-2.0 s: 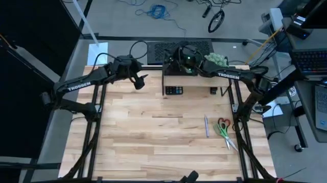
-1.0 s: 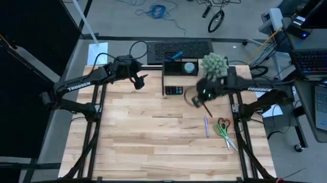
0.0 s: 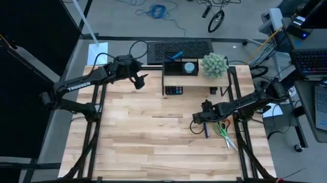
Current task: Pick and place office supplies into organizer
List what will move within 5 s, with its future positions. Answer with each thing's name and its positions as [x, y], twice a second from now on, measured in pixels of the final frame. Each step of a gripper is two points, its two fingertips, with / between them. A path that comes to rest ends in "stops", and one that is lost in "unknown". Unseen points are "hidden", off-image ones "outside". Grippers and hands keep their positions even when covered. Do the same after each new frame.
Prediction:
right gripper: [203, 125]/[206, 125] [202, 124]/[208, 123] [189, 83]/[192, 78] [179, 58]/[180, 50] [176, 58]/[177, 50] [177, 59]/[177, 52] [179, 58]/[179, 52] [177, 60]/[177, 52] [176, 60]/[175, 52] [174, 60]/[174, 52] [173, 60]/[172, 51]

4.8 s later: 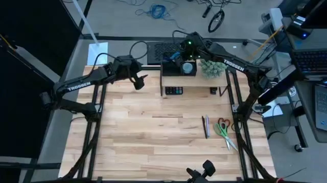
right gripper: [173, 60]/[173, 51] [172, 60]/[172, 51] [173, 60]/[173, 51] [175, 59]/[174, 51] [176, 58]/[175, 50] [173, 59]/[173, 51] [177, 58]/[176, 51] [179, 57]/[178, 51] [180, 57]/[179, 52] stops

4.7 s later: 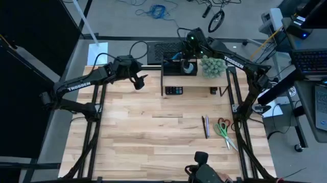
blue marker: [175, 57] [176, 56] [177, 53] [182, 50] [189, 62] [186, 90] [178, 101] [176, 100] [175, 103] [188, 112] [200, 121]
left gripper: [148, 75]/[144, 64] [148, 75]/[144, 64] [148, 75]/[144, 64] [148, 75]/[144, 64] [150, 77]/[146, 66] [159, 87]/[158, 76] [173, 107]/[174, 94] [176, 107]/[176, 98] [176, 106]/[175, 102] [189, 117]/[187, 113] [200, 126]/[198, 122]
right gripper: [180, 56]/[179, 53] [181, 56]/[180, 52] [183, 54]/[182, 51] [188, 52]/[188, 49] [196, 62]/[196, 59] [193, 89]/[191, 86] [182, 100]/[180, 98] [180, 100]/[178, 97] [191, 104]/[191, 96] [193, 116]/[196, 109] [192, 115]/[197, 107]

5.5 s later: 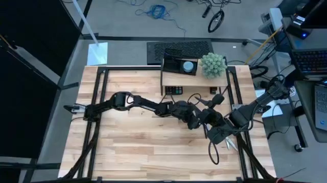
blue marker: [200, 124] [201, 126] [201, 127] [200, 129] [200, 132] [204, 133] stops
left gripper: [201, 125]/[199, 121] [200, 127]/[200, 124] [199, 128]/[199, 124] [198, 128]/[200, 125] [197, 128]/[201, 126] [197, 129]/[204, 125] [198, 130]/[204, 122] [198, 129]/[203, 120] [192, 122]/[196, 113] [186, 115]/[189, 106] [177, 102]/[180, 93]
right gripper: [190, 103]/[195, 97] [191, 103]/[195, 98] [190, 104]/[194, 98] [190, 104]/[194, 98] [190, 105]/[194, 99] [190, 105]/[193, 99] [190, 105]/[193, 99] [190, 105]/[193, 99] [190, 105]/[193, 99] [190, 105]/[193, 99] [187, 97]/[190, 91]

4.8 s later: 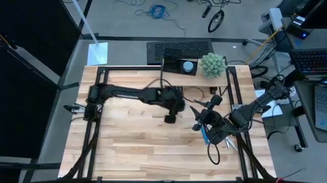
left gripper: [182, 111]/[185, 101] [170, 89]/[171, 80] [158, 68]/[158, 58] [153, 60]/[152, 51] [154, 60]/[152, 53] [153, 60]/[151, 56] stops
right gripper: [190, 105]/[193, 99] [182, 86]/[186, 80] [175, 66]/[178, 61] [169, 58]/[172, 53] [164, 59]/[166, 53] [165, 59]/[166, 53] [165, 58]/[166, 54] [165, 58]/[167, 53] [175, 59]/[175, 52] [182, 61]/[183, 55] [183, 65]/[186, 58]

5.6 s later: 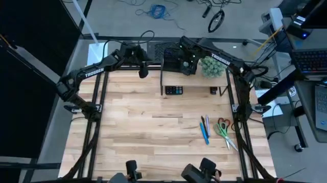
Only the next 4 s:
round light blue container: [188, 66] [187, 65] [186, 67] [187, 81] [188, 89] hidden hidden [187, 121] [187, 121]
right gripper: [184, 69]/[191, 63] [183, 68]/[190, 62] [183, 70]/[190, 65] [183, 83]/[191, 79] [184, 101]/[190, 96] [184, 119]/[189, 113] [184, 124]/[190, 117] [182, 119]/[189, 110] [175, 99]/[180, 88]

